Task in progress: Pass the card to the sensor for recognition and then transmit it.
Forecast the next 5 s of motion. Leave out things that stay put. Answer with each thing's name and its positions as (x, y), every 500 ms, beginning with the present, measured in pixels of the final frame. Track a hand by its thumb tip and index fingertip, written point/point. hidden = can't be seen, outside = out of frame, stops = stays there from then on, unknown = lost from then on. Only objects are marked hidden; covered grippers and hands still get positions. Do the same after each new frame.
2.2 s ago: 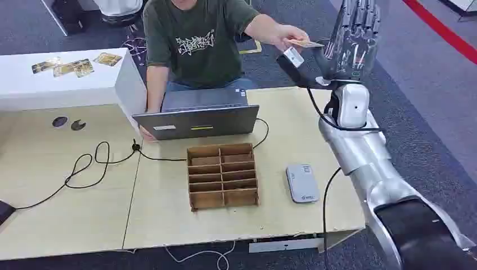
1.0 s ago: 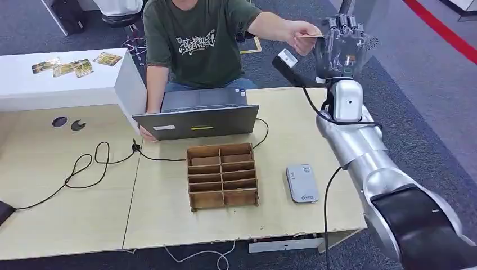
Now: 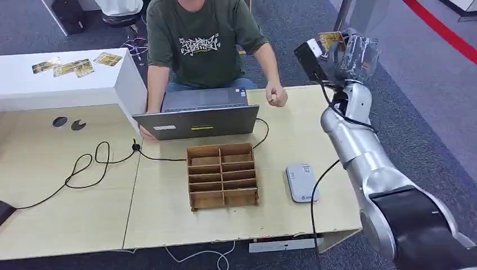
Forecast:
gold card: (332, 40) (312, 54) (301, 54) (312, 72) (320, 107) (322, 140) (321, 157) (317, 168) (312, 180) (308, 174) (310, 167)
robot hand: (335, 43)/(344, 34) (316, 56)/(325, 51) (308, 55)/(319, 49) (318, 74)/(329, 71) (326, 110)/(336, 109) (329, 143)/(338, 142) (328, 160)/(338, 157) (324, 171)/(334, 168) (319, 183)/(330, 178) (315, 176)/(325, 171) (316, 170)/(326, 165)
human hand on the right: (269, 98)/(274, 101) (261, 107)/(264, 113) stops

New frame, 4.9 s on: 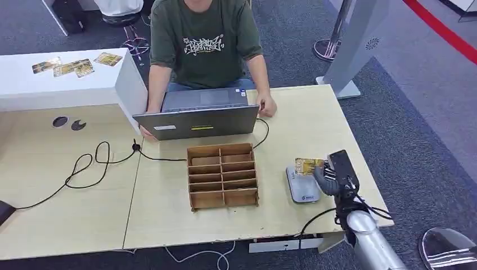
gold card: (310, 166) (309, 170) (310, 175) (308, 176) (304, 175) (302, 175) (301, 175) (302, 173) (304, 164) (313, 152) (324, 139)
robot hand: (316, 169)/(326, 165) (316, 173)/(325, 168) (317, 177)/(326, 172) (315, 178)/(323, 172) (312, 177)/(318, 171) (309, 175)/(316, 169) (308, 174)/(315, 168) (309, 172)/(315, 166) (310, 165)/(318, 159) (319, 155)/(329, 149) (329, 145)/(341, 139)
human hand on the right: (260, 107)/(263, 113) (260, 107)/(263, 113) (260, 106)/(263, 112) (260, 106)/(263, 112) outside outside outside (229, 25)/(232, 18) (248, 89)/(253, 91) (253, 101)/(257, 105) (254, 101)/(258, 105)

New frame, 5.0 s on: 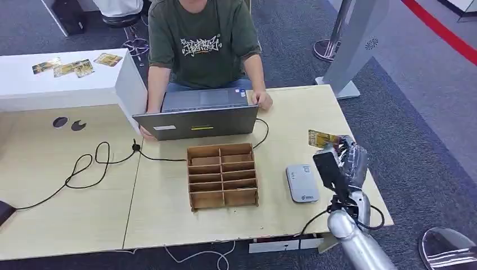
gold card: (324, 139) (321, 99) (318, 59) (310, 35) (296, 35) (296, 40) (293, 32) (159, 37) (113, 55) stops
robot hand: (329, 145)/(341, 139) (325, 104)/(335, 97) (321, 63)/(330, 54) (313, 38)/(321, 29) (300, 40)/(306, 30) (300, 45)/(307, 36) (294, 55)/(314, 12) (294, 60)/(315, 10) (296, 57)/(322, 8) (308, 53)/(341, 4) (313, 62)/(350, 14)
human hand on the right: (254, 101)/(258, 105) (273, 74)/(278, 80) (292, 47)/(298, 56) (299, 32)/(305, 42) (289, 36)/(294, 43) (290, 41)/(295, 46) (284, 33)/(295, 40) (168, 35)/(167, 42) (124, 52)/(123, 47) (216, 79)/(221, 87) (262, 101)/(265, 107)

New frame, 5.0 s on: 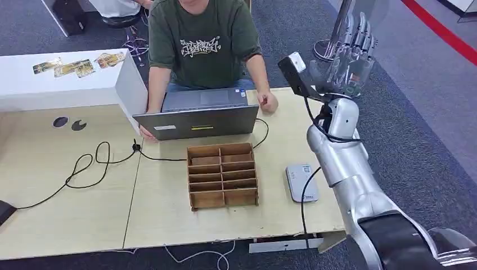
robot hand: (313, 62)/(350, 14) (322, 89)/(363, 46) (329, 116)/(373, 77) (332, 141)/(377, 105) (336, 166)/(382, 134) (344, 185)/(389, 154) (353, 204)/(399, 173) (349, 214)/(392, 181) (323, 215)/(353, 179) (296, 215)/(316, 176) (278, 210)/(294, 170)

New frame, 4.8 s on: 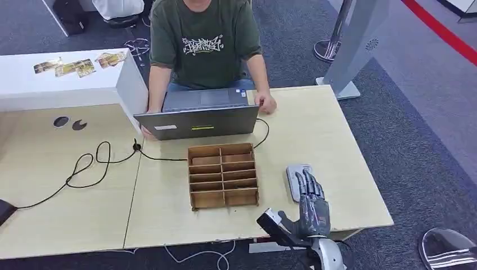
robot hand: (281, 212)/(297, 172) (273, 208)/(289, 167) (265, 203)/(282, 162) (256, 199)/(274, 157) (251, 202)/(261, 161) (247, 205)/(251, 165) (247, 207)/(247, 167) (246, 207)/(247, 168) (245, 208)/(246, 168) (245, 208)/(244, 168) (244, 209)/(242, 169)

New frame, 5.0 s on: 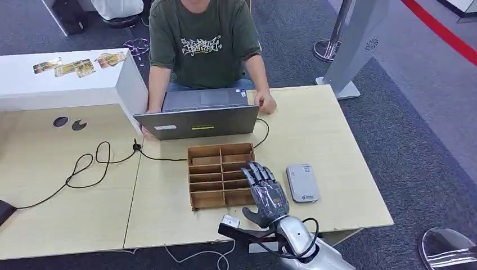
gold card: (245, 189) (245, 189) (245, 189) (247, 190) hidden hidden (255, 192) (275, 186) (296, 181) (326, 177) (361, 176)
robot hand: (244, 209)/(242, 169) (244, 207)/(241, 167) (243, 207)/(240, 167) (245, 195)/(241, 186) (244, 195)/(241, 188) (243, 193)/(240, 186) (248, 189)/(244, 185) (273, 182)/(273, 177) (298, 175)/(301, 169) (332, 172)/(335, 166) (368, 171)/(373, 166)

